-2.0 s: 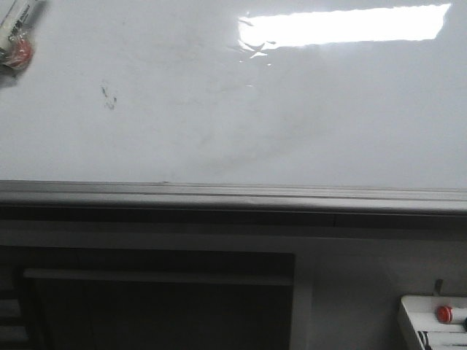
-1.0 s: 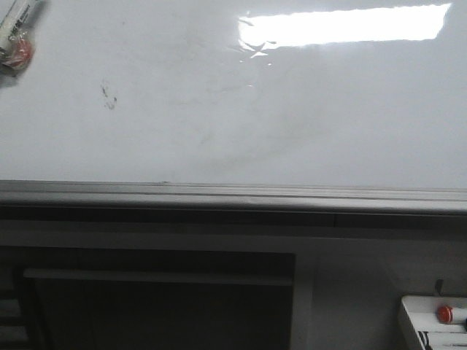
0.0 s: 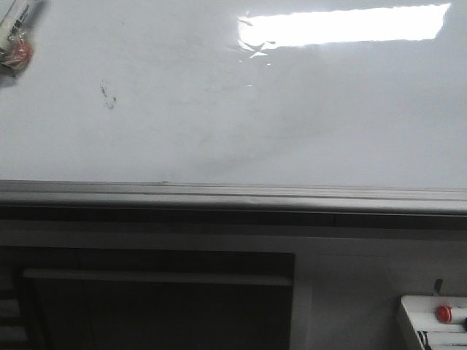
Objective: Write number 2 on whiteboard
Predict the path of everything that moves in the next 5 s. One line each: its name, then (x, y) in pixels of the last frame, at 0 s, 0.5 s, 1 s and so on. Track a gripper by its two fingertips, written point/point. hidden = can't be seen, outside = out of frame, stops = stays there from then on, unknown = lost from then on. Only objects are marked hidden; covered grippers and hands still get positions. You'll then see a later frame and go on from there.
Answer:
black marker with taped red magnet: (15, 32) (15, 32) (15, 32) (15, 32) (17, 30) (25, 32) (14, 21) (42, 18) (113, 22) (123, 18) (134, 13)
left gripper: outside outside outside (15, 87)/(0, 58) (25, 92)/(9, 45) (22, 82)/(16, 42) outside outside (91, 81)/(64, 30) (102, 75)/(77, 25) (114, 70)/(90, 20)
right gripper: outside outside outside outside outside outside outside outside (327, 8)/(302, 0) (285, 6)/(261, 0) (244, 3)/(219, 0)

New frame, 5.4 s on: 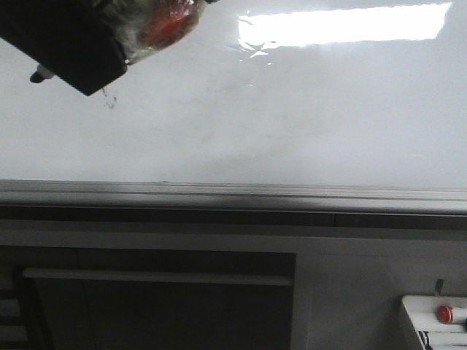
black marker with taped red magnet: (142, 9) hidden (454, 67) (406, 24) (296, 8) (269, 18) (281, 16) (292, 62) (292, 66) (293, 29) (296, 22)
right gripper: (210, 1)/(186, 0) outside outside (457, 4)/(438, 0) outside (301, 16)/(282, 0) (316, 10)/(297, 0) (326, 55)/(300, 38) (327, 59)/(300, 42) (337, 23)/(310, 4) (347, 17)/(321, 3)

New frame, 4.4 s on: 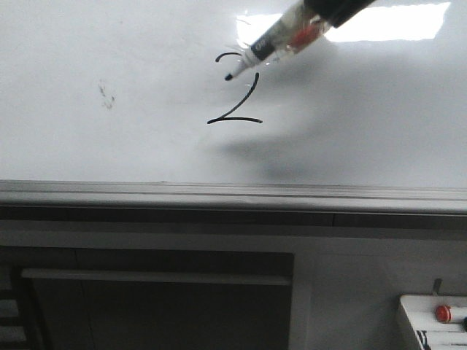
black marker with taped red magnet: (292, 31) (295, 24) (299, 17) (302, 10) (304, 10) (306, 9) (305, 7) (304, 4) hidden hidden hidden
left gripper: outside outside outside (264, 77)/(242, 26) (269, 71)/(247, 22) (269, 64)/(249, 18) (269, 57)/(251, 12) (229, 37)/(211, 5) (168, 13)/(150, 0) outside outside
right gripper: (335, 25)/(308, 4) (345, 18)/(319, 3) (355, 12)/(330, 1) (365, 5)/(341, 0) (365, 5)/(341, 0) (366, 5)/(343, 0) outside outside outside outside outside

